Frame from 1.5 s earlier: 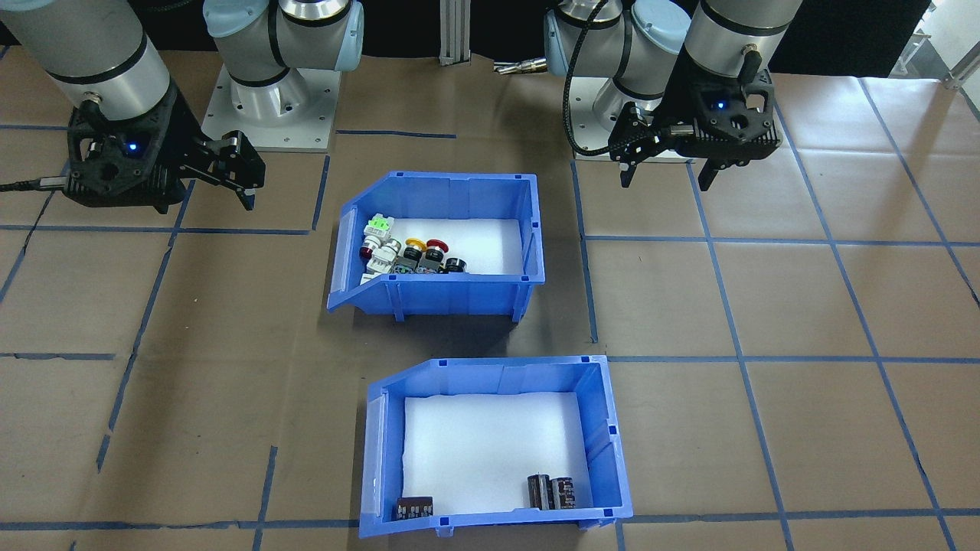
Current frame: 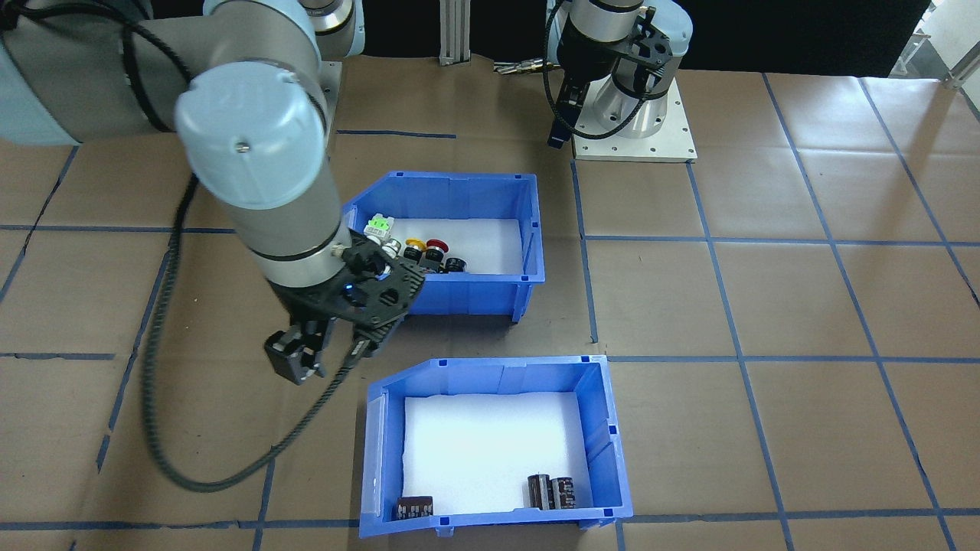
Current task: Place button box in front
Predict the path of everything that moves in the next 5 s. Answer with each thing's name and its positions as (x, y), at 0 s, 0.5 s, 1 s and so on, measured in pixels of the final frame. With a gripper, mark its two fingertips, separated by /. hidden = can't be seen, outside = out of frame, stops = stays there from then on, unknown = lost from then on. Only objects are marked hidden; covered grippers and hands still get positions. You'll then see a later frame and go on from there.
blue bin with push buttons: (441, 248) (441, 248) (441, 248) (441, 248) (441, 248) (441, 248) (441, 246) (441, 244) (463, 249) (503, 268) (564, 319)
blue bin with black capacitors: (495, 445) (495, 445) (495, 445) (495, 445) (495, 445) (491, 447) (429, 470) (367, 493) (242, 483) (132, 444) (117, 364)
robot's left gripper: (567, 103)/(555, 145) (510, 127)/(502, 171) (483, 146)/(479, 190) (481, 147)/(477, 191) (471, 151)/(470, 195) (459, 169)/(458, 205) (457, 182)/(457, 204) (455, 195)/(455, 195) (458, 195)/(458, 195) (525, 211)/(525, 211) (602, 246)/(602, 246)
robot's right gripper: (365, 306)/(317, 369) (453, 308)/(440, 373) (502, 327)/(502, 388) (517, 341)/(520, 401) (521, 364)/(522, 396) (517, 380)/(517, 384) (503, 388)/(503, 389) (421, 416)/(421, 417) (287, 428)/(287, 429) (155, 365)/(154, 367) (122, 284)/(122, 284)

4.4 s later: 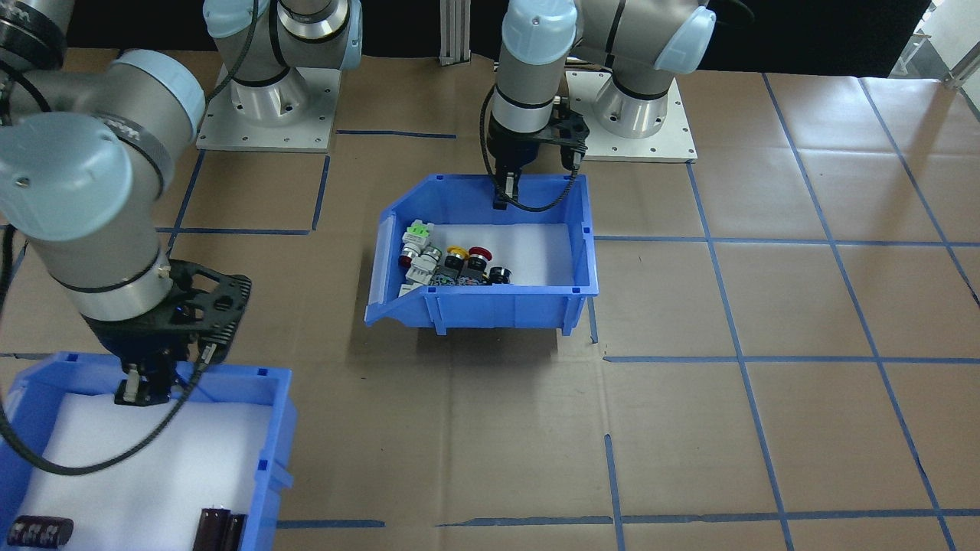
blue bin with push buttons: (485, 254) (546, 304) (607, 355) (545, 391) (478, 427) (416, 461) (425, 458) (435, 455) stops
blue bin with black capacitors: (136, 467) (121, 386) (106, 306) (106, 299) (107, 296) (107, 292) (107, 292) (108, 292) (136, 275) (163, 259) (217, 247)
robot's left gripper: (499, 205)/(499, 205) (586, 233)/(586, 233) (611, 295)/(611, 295) (544, 356)/(544, 357) (474, 404)/(474, 405) (441, 398)/(441, 400) (441, 387)/(441, 391) (448, 366)/(449, 406) (452, 351)/(454, 404) (516, 316)/(499, 371) (629, 265)/(584, 307)
robot's right gripper: (187, 387)/(186, 388) (122, 309)/(121, 310) (128, 237)/(128, 238) (127, 227)/(127, 228) (127, 227)/(127, 228) (128, 226)/(128, 227) (128, 226)/(127, 227) (128, 225)/(128, 227) (129, 225)/(129, 226) (171, 195)/(171, 196) (241, 187)/(240, 188)

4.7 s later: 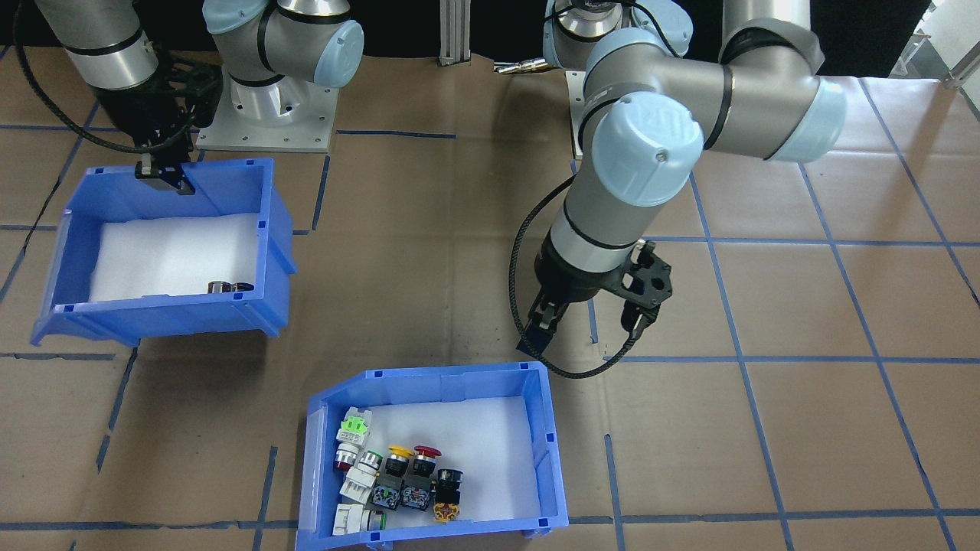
blue bin with black capacitors: (171, 254) (236, 244) (296, 238) (338, 242) (375, 245) (395, 247) (406, 248) stops
robot's left gripper: (549, 298)/(524, 352) (652, 257)/(597, 292) (678, 225)/(606, 223) (690, 187)/(618, 175) (694, 180)/(622, 169) (692, 182)/(620, 171) (691, 183)/(620, 172) (689, 187)/(618, 176) (690, 185)/(619, 174) (687, 180)/(617, 168) (688, 176)/(618, 165)
robot's right gripper: (190, 191)/(190, 192) (262, 185)/(262, 186) (317, 179)/(316, 180) (359, 183)/(359, 184) (401, 193)/(401, 193) (425, 196)/(424, 197) (426, 179)/(424, 206) (428, 173)/(421, 208) (415, 161)/(403, 198) (357, 173)/(324, 211) (278, 211)/(206, 238)

